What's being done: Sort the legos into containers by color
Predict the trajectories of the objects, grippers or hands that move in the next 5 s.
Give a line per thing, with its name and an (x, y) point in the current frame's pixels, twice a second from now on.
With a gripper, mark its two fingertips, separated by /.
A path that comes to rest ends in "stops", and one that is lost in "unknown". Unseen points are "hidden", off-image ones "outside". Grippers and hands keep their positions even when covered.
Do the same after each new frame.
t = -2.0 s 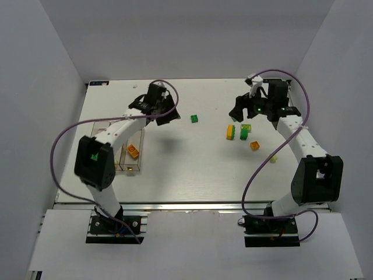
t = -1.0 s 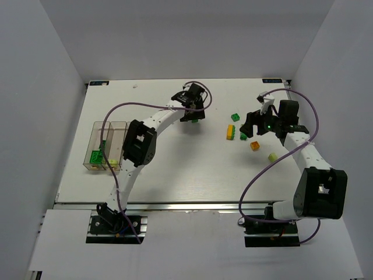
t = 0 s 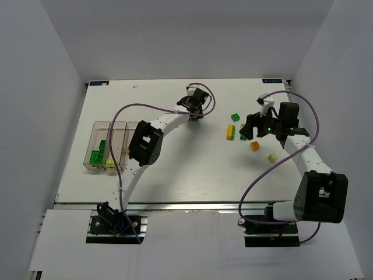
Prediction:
small green lego brick: (194, 119) (183, 127) hidden hidden (101, 147) (100, 152) hidden hidden hidden hidden hidden
green lego brick: (242, 134) (242, 134) hidden hidden hidden (242, 134) (242, 134) (242, 134) (242, 134) hidden (228, 127)
green lego brick: (245, 135) (245, 135) hidden hidden hidden (245, 135) (245, 135) (245, 135) (245, 135) hidden (232, 127)
robot's left gripper: (191, 116)/(197, 116) (180, 124)/(186, 124) (132, 126)/(138, 123) (97, 133)/(103, 129) (90, 143)/(98, 137) (94, 139)/(103, 130) (122, 131)/(129, 123) (125, 132)/(131, 125) (125, 132)/(131, 125) (127, 129)/(134, 122) (160, 132)/(167, 126)
robot's right gripper: (240, 131)/(253, 125) (242, 130)/(243, 128) (227, 137)/(227, 137) (222, 139)/(223, 138) (221, 143)/(229, 133) (235, 121)/(243, 115) (236, 130)/(244, 128) (242, 135)/(249, 135) (239, 136)/(249, 137) (240, 136)/(246, 137) (233, 134)/(239, 132)

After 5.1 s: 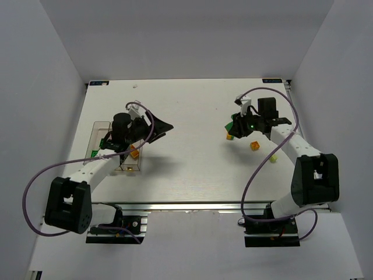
green lego brick: (228, 127) (207, 141) (203, 144) (203, 144) (190, 139) (159, 126) hidden (101, 143) (100, 145) (98, 148) hidden
green lego brick: (232, 127) (211, 142) (208, 144) (207, 145) (207, 145) (208, 147) (209, 145) (209, 143) (208, 142) (196, 137) (179, 140)
robot's left gripper: (166, 132)/(173, 126) (185, 135)/(192, 130) (195, 140)/(201, 135) (201, 144)/(205, 141) (201, 143)/(204, 141) (151, 125)/(155, 122) (93, 142)/(98, 137) (89, 147)/(95, 140) (93, 144)/(97, 138) (118, 138)/(124, 128) (150, 137)/(155, 130)
robot's right gripper: (228, 133)/(233, 130) (209, 147)/(210, 141) (206, 150)/(206, 143) (204, 149)/(205, 142) (205, 150)/(206, 143) (206, 151)/(207, 144) (207, 149)/(208, 142) (208, 148)/(209, 141) (207, 147)/(209, 141) (193, 141)/(194, 134) (174, 145)/(174, 138)

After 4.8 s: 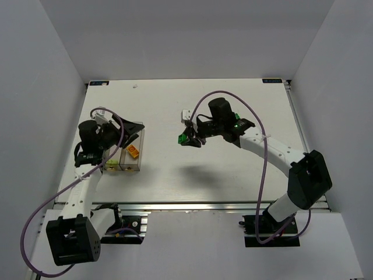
green lego brick: (182, 139) (171, 142) (168, 143) hidden (155, 138) hidden (103, 140) (105, 138) hidden hidden hidden
small green lego brick: (235, 117) (235, 117) (235, 117) (235, 117) (235, 117) (235, 117) hidden hidden (235, 117) (235, 117) (226, 115)
robot's left gripper: (138, 134)/(144, 126) (159, 139)/(165, 133) (169, 145)/(175, 140) (171, 143)/(174, 140) (147, 136)/(152, 133) (103, 137)/(109, 134) (91, 141)/(103, 134) (101, 134)/(113, 124) (125, 137)/(133, 127) (124, 135)/(132, 125) (120, 123)/(128, 113)
robot's right gripper: (180, 144)/(180, 137) (169, 147)/(170, 140) (168, 149)/(168, 142) (168, 153)/(169, 138) (178, 154)/(180, 137) (192, 144)/(192, 142) (208, 132)/(218, 117) (230, 117)/(239, 112) (227, 117)/(239, 112) (231, 119)/(241, 115) (231, 120)/(236, 117)

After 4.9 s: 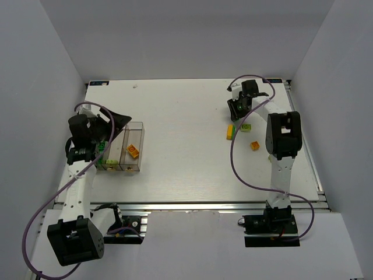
small green lego brick: (235, 117) (194, 110) (118, 137) (106, 139) (98, 142) (99, 148) stops
robot's left gripper: (122, 127)/(130, 117) (112, 103)/(122, 94) (107, 92)/(117, 84) (111, 93)/(120, 84) (115, 97)/(123, 88) (115, 99)/(124, 90) (118, 97)/(123, 92) (125, 100)/(130, 94) (180, 121)/(188, 116) (209, 133)/(222, 133) (219, 132)/(233, 135)
robot's right gripper: (232, 119)/(237, 117) (198, 114)/(200, 109) (117, 139)/(118, 133) (94, 143)/(96, 136) (96, 145)/(98, 138) (93, 158)/(96, 143) (96, 147)/(97, 141) (152, 117)/(155, 110) (236, 107)/(241, 104) (255, 124)/(266, 123) (257, 130)/(266, 130)

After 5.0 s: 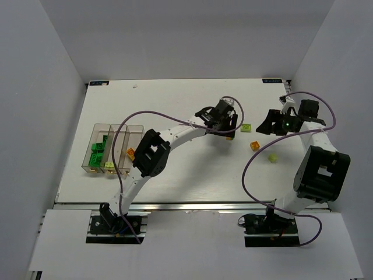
orange and green stacked lego: (231, 132) hidden hidden hidden (228, 132) (226, 131) (225, 129) (226, 129) (226, 130) (225, 128) (217, 131)
robot's left gripper: (219, 133)/(233, 135) (224, 133)/(236, 136) (226, 135)/(232, 137) (226, 136)/(232, 138) (224, 138)/(230, 140) (222, 135)/(228, 137) (221, 135)/(227, 137) (218, 134)/(230, 137) (205, 131)/(220, 135) (202, 125)/(208, 125) (205, 128)/(208, 128)
robot's right gripper: (257, 130)/(266, 130) (256, 129)/(266, 130) (253, 129)/(263, 129) (230, 128)/(239, 134) (224, 129)/(231, 136) (225, 131)/(229, 135) (225, 131)/(227, 133) (226, 127)/(228, 130) (228, 128)/(231, 130) (227, 126)/(228, 124) (218, 133)/(216, 130)

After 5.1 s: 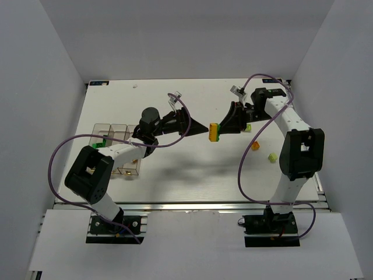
orange and green stacked lego: (214, 132) (210, 132) (211, 132) (212, 129) (211, 128) (210, 128) (209, 128) (208, 127) (207, 124) stops
robot's right gripper: (217, 131)/(216, 129) (213, 131)/(212, 128) (213, 131)/(212, 129) (214, 128)/(213, 126) (213, 128)/(213, 125) (213, 127)/(212, 124) (213, 128)/(212, 125) (213, 128)/(212, 126) (214, 132)/(211, 124) (210, 124)/(209, 120) (208, 120)/(207, 117)

